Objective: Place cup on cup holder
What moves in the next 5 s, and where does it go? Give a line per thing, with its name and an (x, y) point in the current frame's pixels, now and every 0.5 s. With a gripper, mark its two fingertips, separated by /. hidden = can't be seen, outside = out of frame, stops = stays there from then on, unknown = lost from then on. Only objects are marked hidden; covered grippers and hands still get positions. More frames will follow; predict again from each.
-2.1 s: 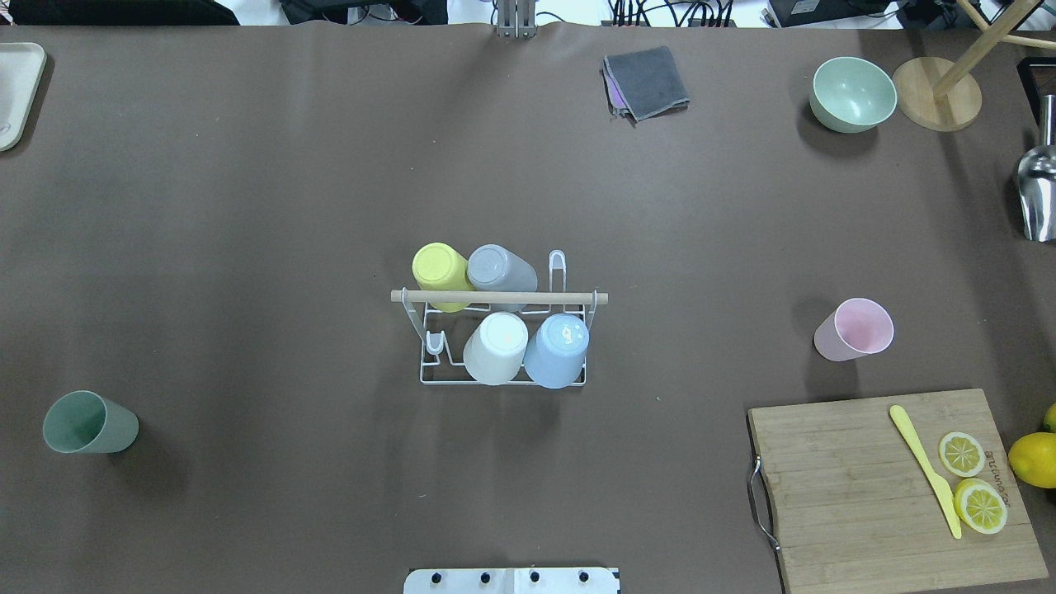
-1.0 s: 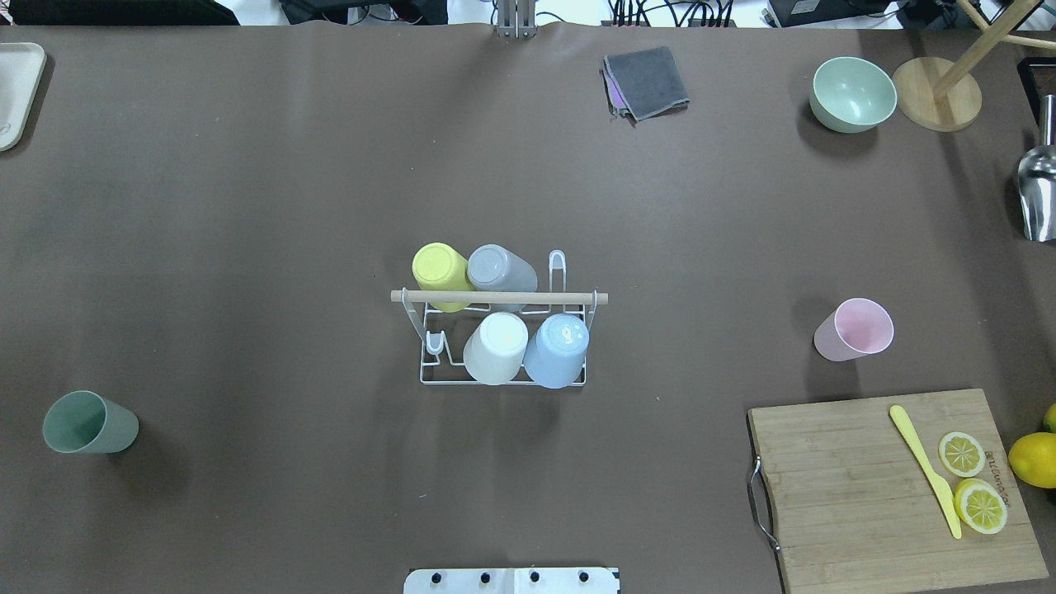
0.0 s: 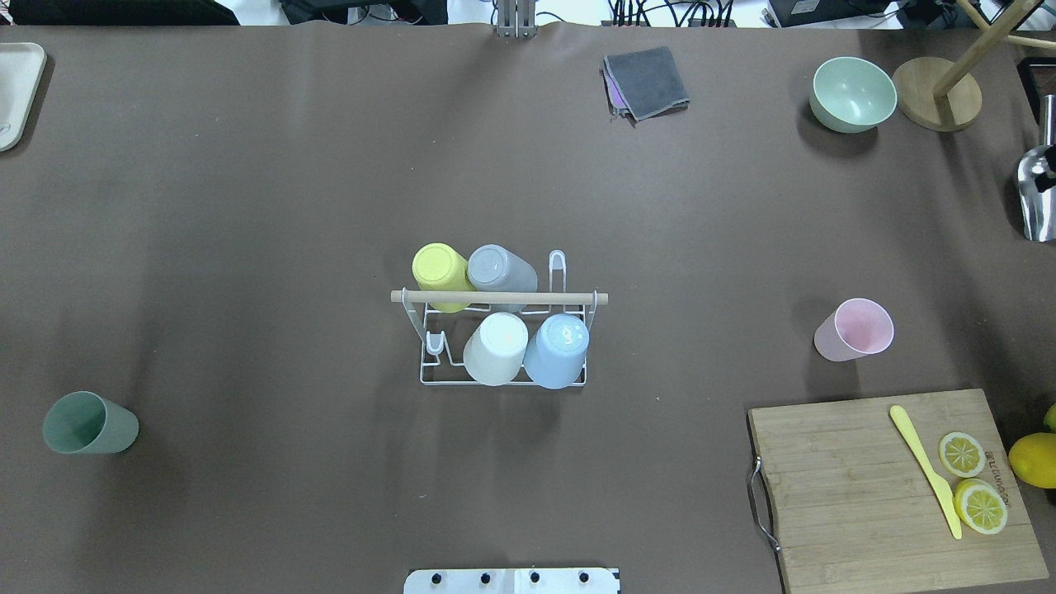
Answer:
robot's left gripper: outside outside outside/(7, 51) outside/(67, 35) (31, 73)/(112, 77) (59, 118)/(136, 124) (45, 163)/(115, 174) (58, 208)/(127, 216) (74, 243)/(143, 250) (92, 282)/(159, 289) (83, 299)/(152, 310)
robot's right gripper: (1000, 183)/outside (915, 191)/(979, 195) (885, 207)/(950, 213) (865, 229)/(926, 230) (852, 255)/(910, 253) (826, 235)/(887, 233) (812, 247)/(874, 247) (805, 272)/(865, 272) (812, 285)/(871, 284) (806, 300)/(864, 298) (810, 314)/(868, 312)

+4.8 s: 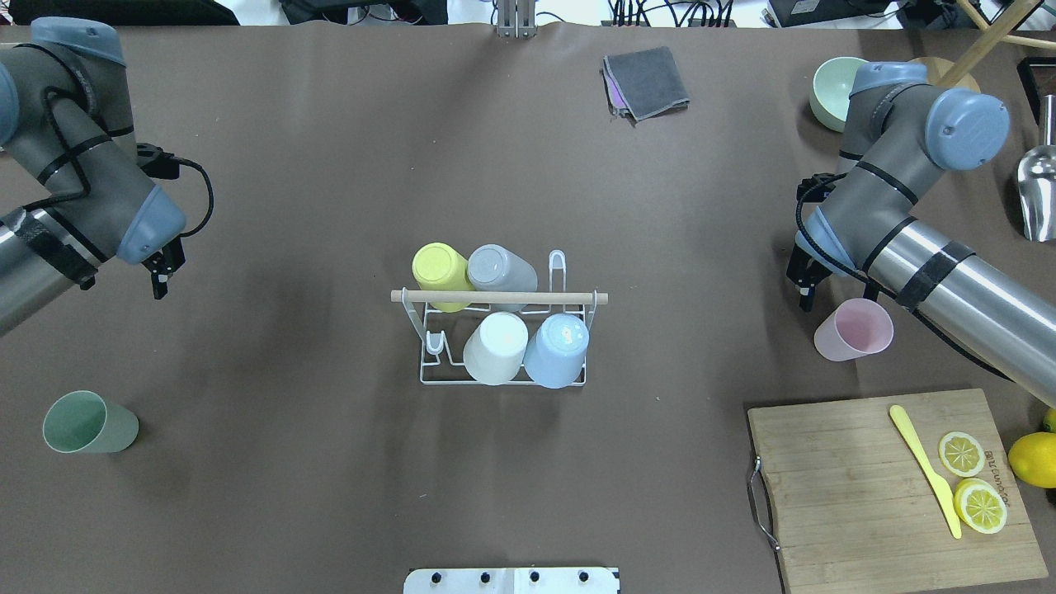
green cup: (91, 424) (91, 424) (91, 424) (91, 424) (91, 424) (91, 424) (91, 424) (90, 424) (86, 426) (89, 424) (92, 400)
pink cup: (855, 330) (855, 330) (855, 330) (855, 330) (853, 330) (855, 330) (901, 298) (943, 281) (961, 282) (954, 285) (961, 271)
robot's left gripper: (90, 288)/(158, 297) (63, 327)/(131, 340) (57, 351)/(125, 366) (66, 361)/(132, 377) (73, 371)/(138, 387) (71, 380)/(135, 397) (73, 390)/(137, 407) (69, 407)/(134, 423) (78, 420)/(127, 433) (85, 419)/(131, 432) (88, 400)/(135, 411)
robot's right gripper: (806, 309)/(864, 307) (816, 316)/(873, 314) (813, 320)/(871, 318) (808, 327)/(865, 325) (814, 332)/(861, 332) (817, 333)/(860, 333) (855, 297)/(897, 297) (908, 276)/(948, 276) (926, 277)/(959, 272) (922, 279)/(945, 271) (931, 264)/(946, 255)

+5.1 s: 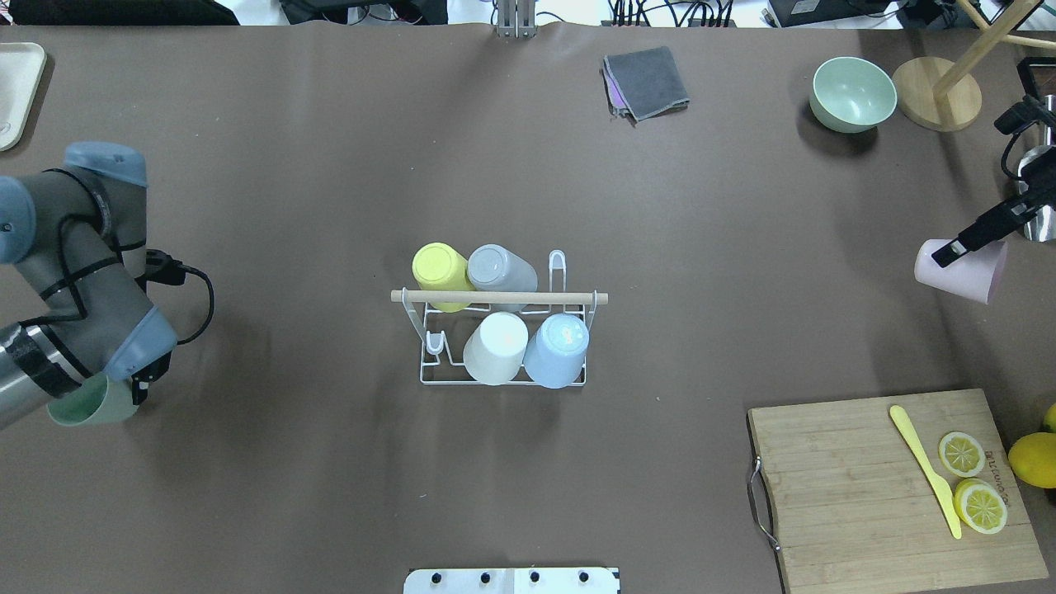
green cup: (92, 396) (98, 321) (104, 200) (109, 132) (120, 46) hidden hidden hidden (358, 79) (393, 155) (407, 195)
pink cup: (962, 269) (973, 257) (982, 252) (983, 245) (970, 232) (928, 197) (887, 161) (845, 125) (778, 135) (728, 127) (691, 125)
robot's left gripper: (88, 393)/(135, 403) (92, 303)/(139, 310) (97, 195)/(144, 197) (102, 123)/(148, 120) (116, 24)/(161, 16) outside outside outside (321, 50)/(356, 31) (366, 144)/(405, 132) (376, 174)/(416, 168)
robot's right gripper: (934, 261)/(948, 252) (953, 243)/(956, 235) (965, 239)/(952, 233) (980, 232)/(948, 225) (979, 222)/(930, 210) (961, 182)/(900, 167) (940, 128)/(875, 111) (877, 114)/(813, 94) (803, 130)/(742, 107) (749, 127)/(692, 100) (717, 124)/(660, 95)

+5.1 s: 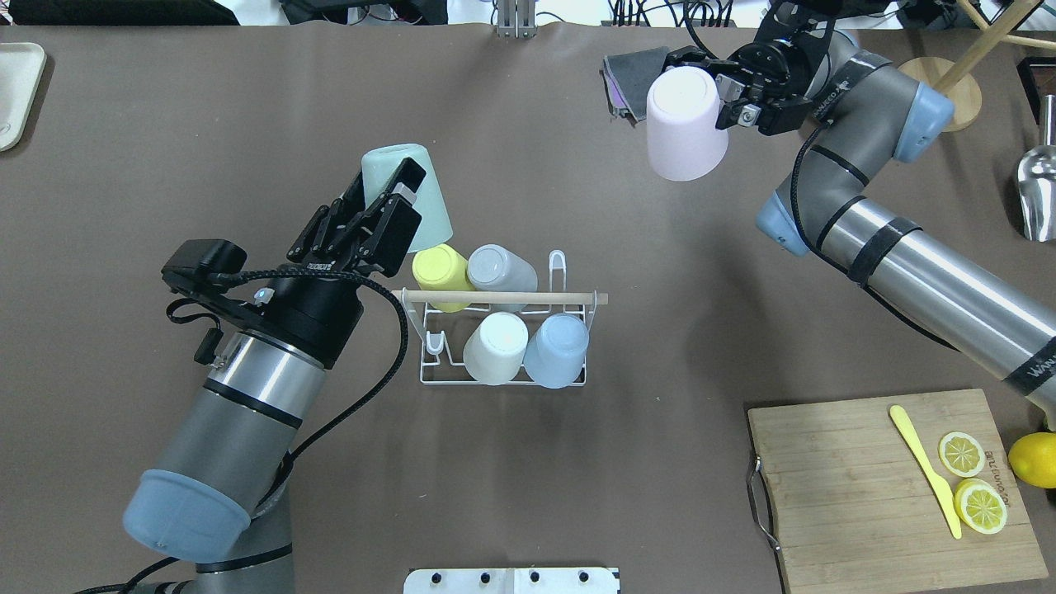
green cup: (408, 198) (407, 228) (405, 256) (413, 288) (418, 301) (418, 305) (413, 305) (415, 304) (418, 304) (414, 307) (417, 322)
pink cup: (686, 125) (626, 150) (600, 191) (594, 204) (597, 194) (596, 191) (581, 191) (565, 210) (559, 222) stops
robot's left gripper: (375, 175)/(415, 169) (376, 205)/(414, 204) (375, 228)/(412, 228) (384, 265)/(422, 267) (388, 277)/(427, 279) (389, 279)/(427, 282) (385, 279)/(423, 282) (385, 280)/(424, 282) (389, 282)/(428, 282) (377, 268)/(420, 268) (366, 270)/(420, 270)
robot's right gripper: (710, 126)/(654, 96) (645, 150)/(591, 122) (617, 200)/(566, 173) (614, 212)/(566, 179) (618, 204)/(573, 165) (615, 202)/(572, 163) (597, 202)/(557, 165) (577, 218)/(539, 182) (573, 234)/(535, 199) stops

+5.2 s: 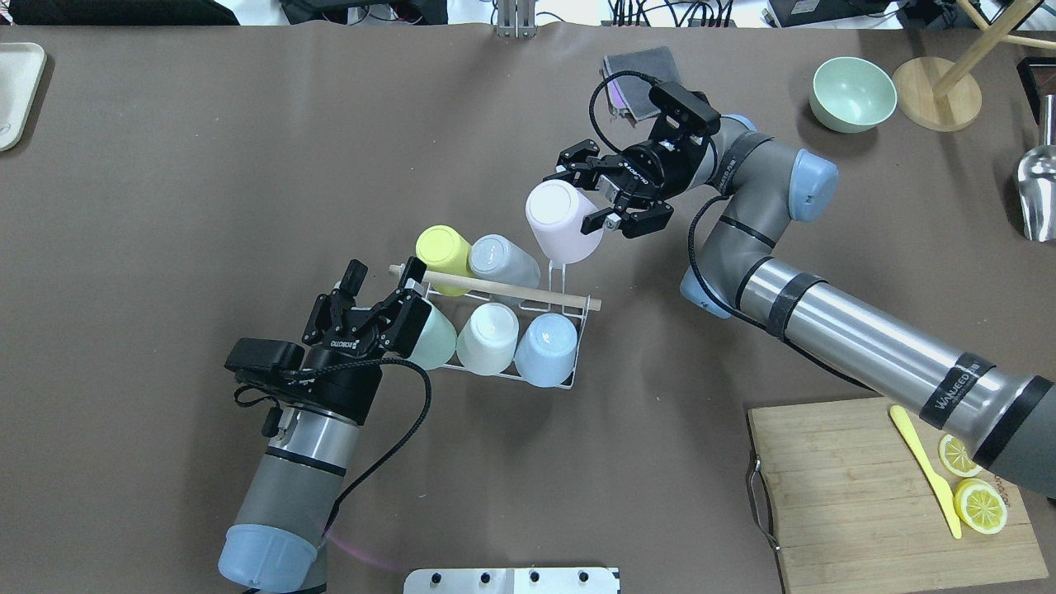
pink cup: (564, 223) (558, 230) (554, 239) (553, 252) (554, 268) stops
robot's left gripper: (360, 262)/(415, 261) (333, 208)/(388, 206) (303, 153)/(358, 151) (256, 119)/(312, 117) (192, 112)/(250, 114) (165, 126)/(227, 133) (157, 132)/(222, 142) (141, 137)/(206, 150) (107, 146)/(170, 161) (59, 171)/(121, 184) (10, 206)/(73, 214)
robot's right gripper: (577, 232)/(540, 196) (573, 239)/(537, 203) (566, 250)/(530, 215) (565, 255)/(528, 220) (581, 255)/(529, 207) (626, 228)/(572, 182) (722, 219)/(659, 188) (801, 246)/(738, 229) (879, 261)/(826, 252) (906, 252)/(883, 255) (926, 258)/(925, 277)

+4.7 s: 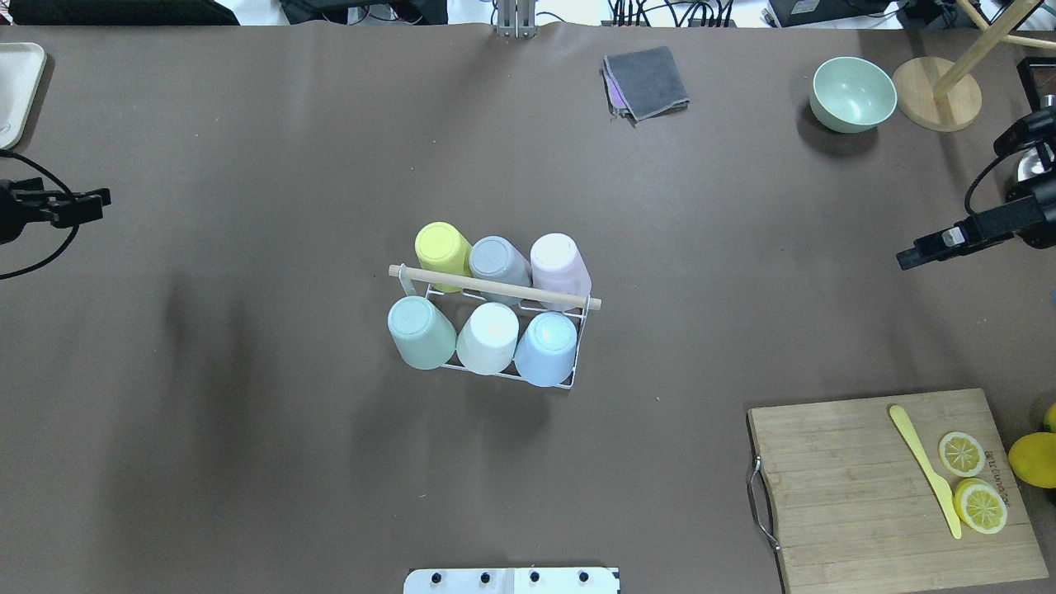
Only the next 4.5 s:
robot's left gripper: (44, 182)/(106, 194) outside/(55, 219) outside/(0, 219) outside outside outside outside outside outside outside
robot's right gripper: (911, 253)/(895, 262) (933, 261)/(939, 286) (960, 275)/(989, 307) (999, 278)/(1042, 299) (1034, 294)/outside outside outside outside outside outside

